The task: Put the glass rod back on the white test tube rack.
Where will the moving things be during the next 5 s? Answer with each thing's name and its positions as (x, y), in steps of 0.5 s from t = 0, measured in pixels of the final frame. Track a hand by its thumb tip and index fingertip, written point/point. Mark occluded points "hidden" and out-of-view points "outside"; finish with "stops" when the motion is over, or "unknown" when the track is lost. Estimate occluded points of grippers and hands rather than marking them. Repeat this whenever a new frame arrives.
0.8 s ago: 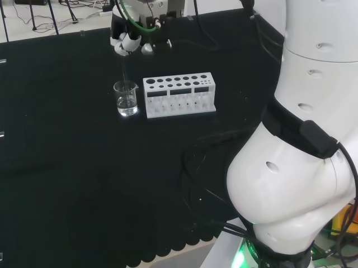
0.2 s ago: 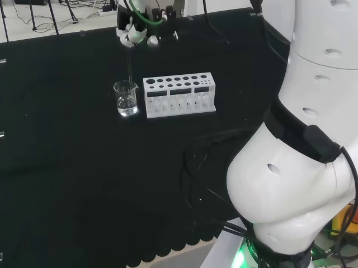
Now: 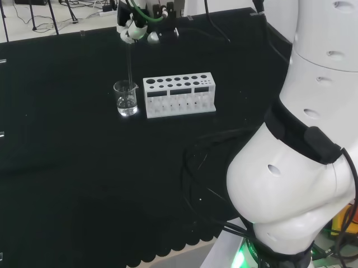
glass rod: (130, 65) (139, 39) (163, 29) (174, 33) (185, 37) (194, 41) (195, 46) (193, 47) (198, 50) (195, 61) (192, 69)
five-fingered robot hand: (131, 40)/(126, 39) (138, 12)/(133, 11) (166, 2)/(160, 1) (176, 6)/(170, 6) (186, 10)/(181, 10) (196, 16)/(190, 16) (197, 20)/(192, 20) (196, 21)/(190, 21) (202, 23)/(197, 23) (199, 35)/(193, 35) (195, 43)/(190, 43)

